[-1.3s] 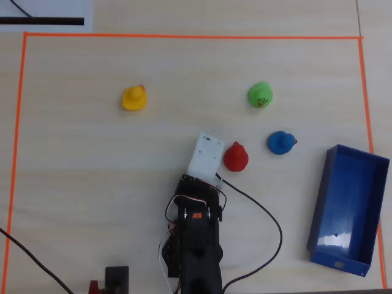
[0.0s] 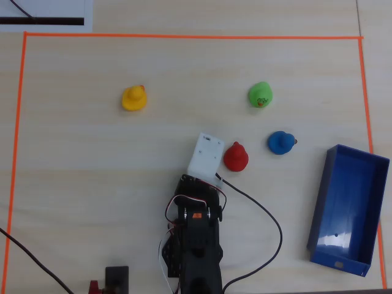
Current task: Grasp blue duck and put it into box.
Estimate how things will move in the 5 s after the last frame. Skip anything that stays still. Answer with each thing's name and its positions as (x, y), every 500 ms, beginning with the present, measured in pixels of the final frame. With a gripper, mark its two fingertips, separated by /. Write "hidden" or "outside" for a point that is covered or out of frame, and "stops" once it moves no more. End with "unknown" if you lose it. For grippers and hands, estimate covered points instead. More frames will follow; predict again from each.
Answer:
blue rubber duck: (281, 143) (281, 143) (281, 143) (281, 143) (281, 143) (281, 143) (281, 143) (281, 143) (284, 146) (331, 139) (364, 154)
gripper: (194, 180)/(194, 180) (194, 180)/(194, 180) (194, 180)/(194, 180) (194, 180)/(194, 180) (263, 150)/(247, 132) (324, 151)/(309, 124) (304, 152)/(285, 126) (297, 151)/(280, 127) (293, 151)/(291, 148) (339, 146)/(338, 142) outside

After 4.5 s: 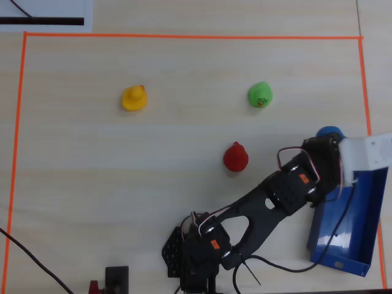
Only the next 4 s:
blue rubber duck: (331, 139) (364, 154) (375, 169) hidden hidden hidden (343, 183) stops
gripper: (339, 146)/(338, 142) outside (391, 179)/(391, 175) (364, 190)/(363, 187) (361, 191)/(349, 165) (372, 150)/(372, 150) (224, 132)/(224, 132) (199, 177)/(199, 177) (197, 181)/(197, 181)

